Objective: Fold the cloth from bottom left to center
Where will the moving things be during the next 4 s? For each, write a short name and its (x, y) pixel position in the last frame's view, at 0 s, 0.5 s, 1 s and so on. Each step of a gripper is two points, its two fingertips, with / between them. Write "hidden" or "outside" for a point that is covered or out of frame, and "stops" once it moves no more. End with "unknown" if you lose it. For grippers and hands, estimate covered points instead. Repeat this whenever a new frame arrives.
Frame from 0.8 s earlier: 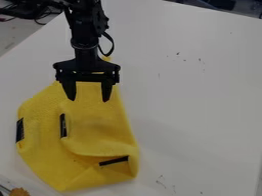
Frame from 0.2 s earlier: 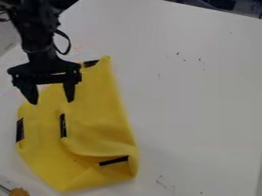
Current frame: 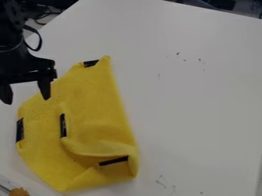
yellow cloth: (80, 131) (79, 131) (78, 131) (77, 130) (77, 130) (86, 132) (94, 133) (99, 132) (99, 131)
black robot gripper: (9, 104)/(46, 100) (3, 127)/(31, 123) (2, 139)/(22, 136) (8, 136)/(22, 134) (13, 133)/(21, 132) (43, 121)/(50, 121) (73, 114)/(80, 114) (103, 113)/(110, 113) (98, 114)/(122, 114)

